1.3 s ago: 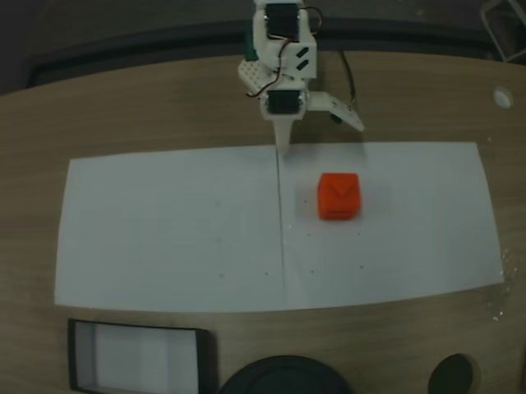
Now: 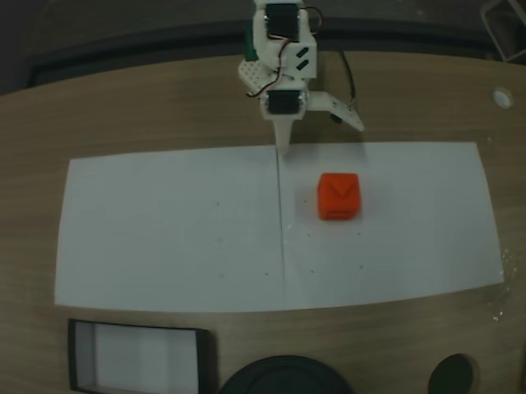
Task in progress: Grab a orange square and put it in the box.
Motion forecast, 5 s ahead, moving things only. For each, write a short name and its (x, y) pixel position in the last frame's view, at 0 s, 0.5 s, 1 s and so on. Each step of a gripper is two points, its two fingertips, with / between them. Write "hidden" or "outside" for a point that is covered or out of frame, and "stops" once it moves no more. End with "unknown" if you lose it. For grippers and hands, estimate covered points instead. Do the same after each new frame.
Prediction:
gripper: (284, 169)/(284, 168) (284, 169)/(284, 168) (312, 138)/(306, 145) (335, 185)/(319, 157) (357, 192)/(339, 159) (352, 199)/(336, 167) (321, 221)/(314, 201) (321, 236)/(317, 220) (354, 185)/(334, 149) (338, 199)/(320, 166) (335, 201)/(321, 176)

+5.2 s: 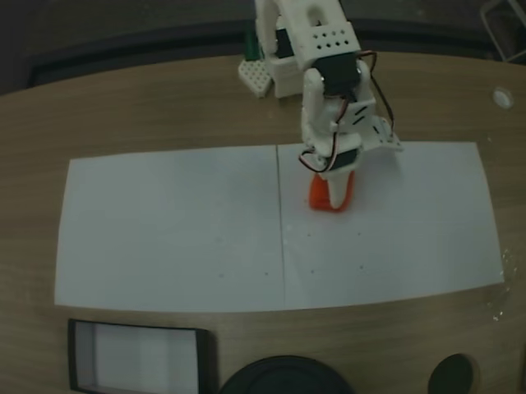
orange cube: (332, 190) (279, 224) (237, 260) (211, 299) (186, 338) (162, 362) stops
gripper: (334, 202)/(324, 184) (330, 221)/(321, 204) (155, 274)/(167, 261) (149, 358)/(159, 342) (131, 369)/(142, 355) (126, 360)/(143, 338) (221, 317)/(221, 316) (402, 107)/(402, 107) (352, 49)/(351, 49) (300, 81)/(300, 81) (296, 174)/(296, 174)

